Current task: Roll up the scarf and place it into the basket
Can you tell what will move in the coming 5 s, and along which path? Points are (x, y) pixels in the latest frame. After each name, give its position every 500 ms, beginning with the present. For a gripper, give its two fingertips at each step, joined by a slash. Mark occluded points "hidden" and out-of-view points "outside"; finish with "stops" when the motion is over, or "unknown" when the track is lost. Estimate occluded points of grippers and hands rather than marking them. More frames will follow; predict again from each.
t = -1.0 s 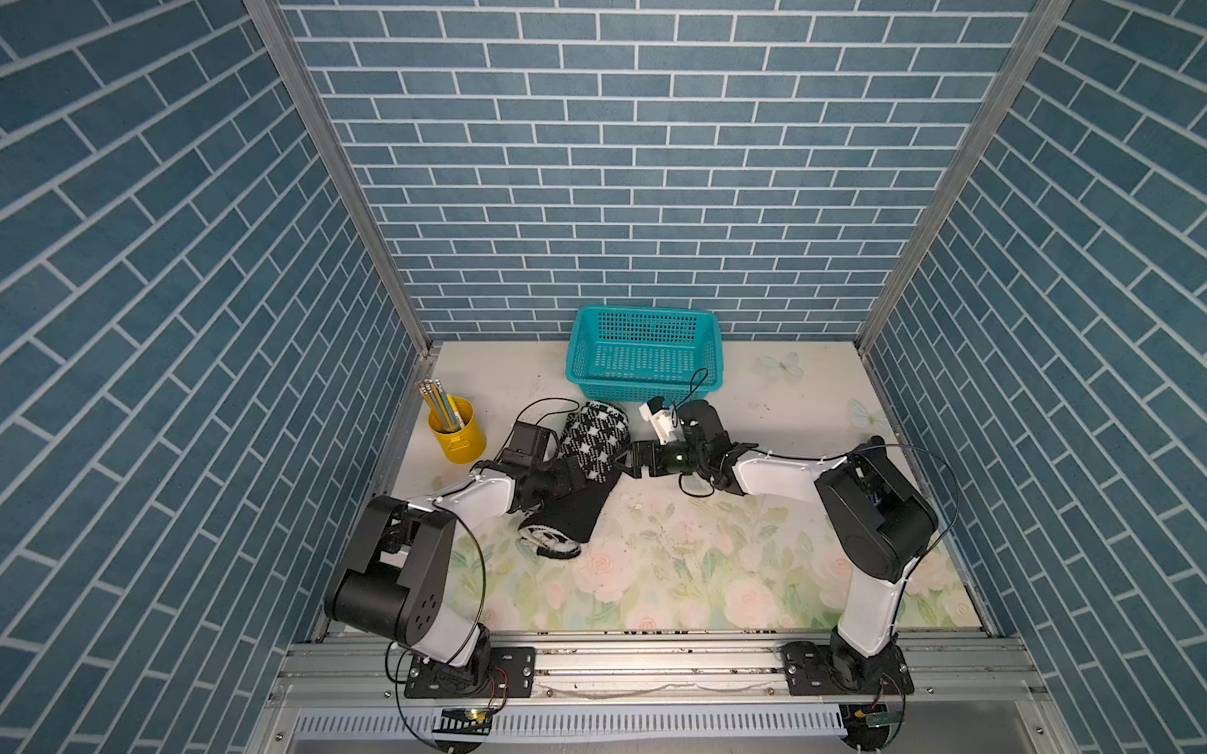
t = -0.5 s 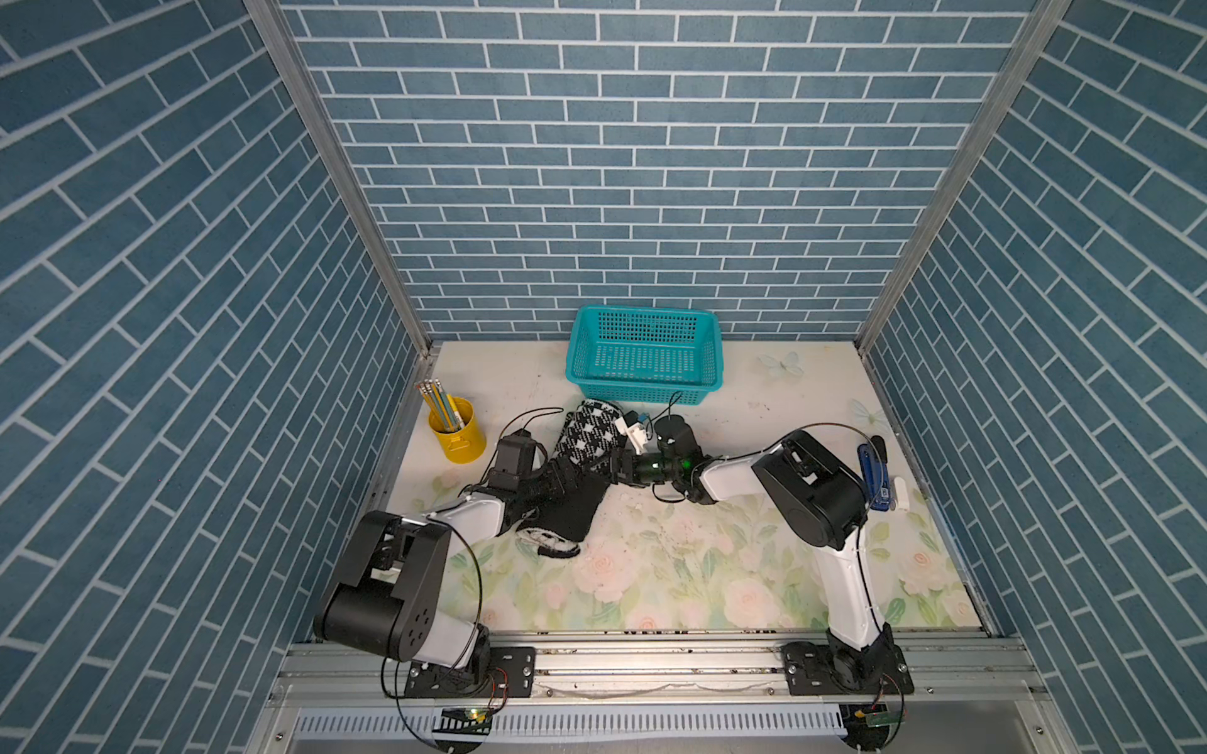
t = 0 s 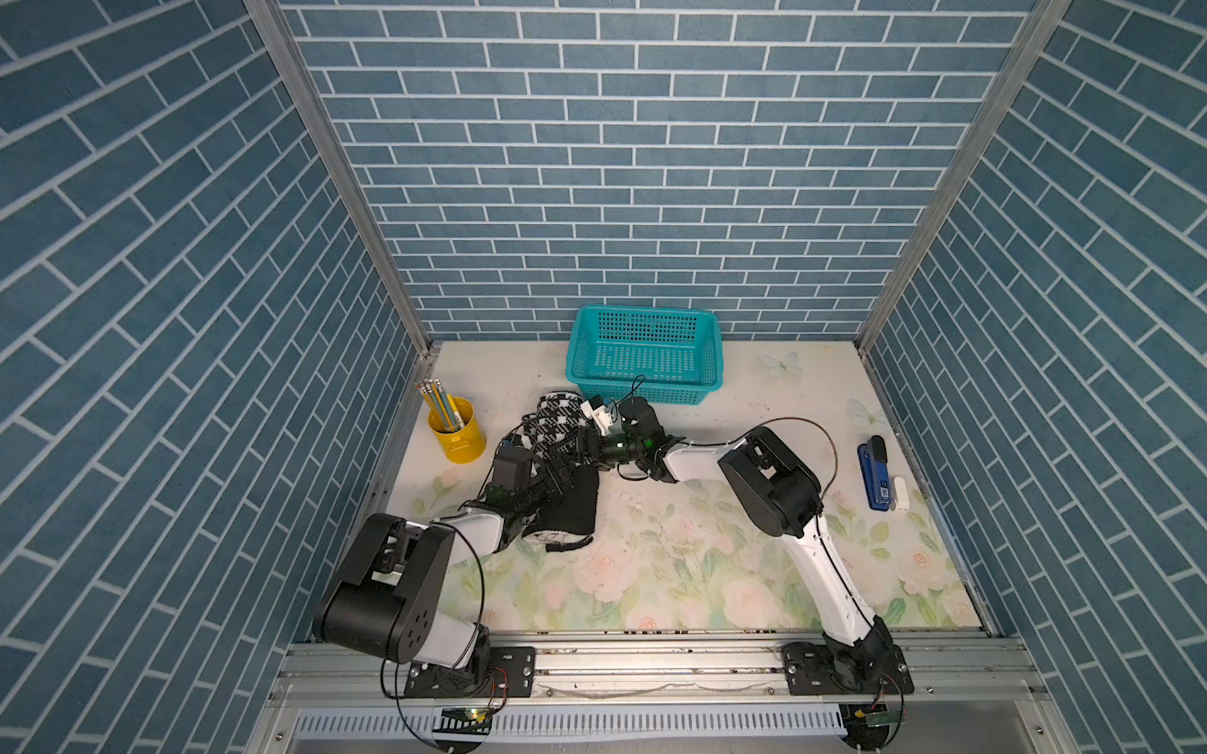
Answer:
black and white patterned scarf: (556, 469) (554, 475) (588, 424) (637, 319) (615, 350) (619, 359) (628, 359) stops
left gripper: (562, 488)/(554, 466) (564, 496)/(554, 473) (568, 477)/(562, 451) (564, 483)/(566, 456) (567, 485)/(567, 459) (568, 487)/(568, 461) (557, 486)/(559, 460) (543, 477)/(534, 450) (518, 466)/(482, 463) (501, 450)/(446, 465) (503, 438)/(448, 451)
right gripper: (573, 458)/(575, 435) (571, 466)/(573, 443) (590, 407)/(594, 390) (666, 313)/(671, 294) (641, 345)/(651, 329) (643, 356)/(656, 342) (652, 342)/(660, 319) (718, 346)/(719, 318) (787, 399)/(792, 374) (809, 449)/(820, 425) (799, 467)/(809, 437)

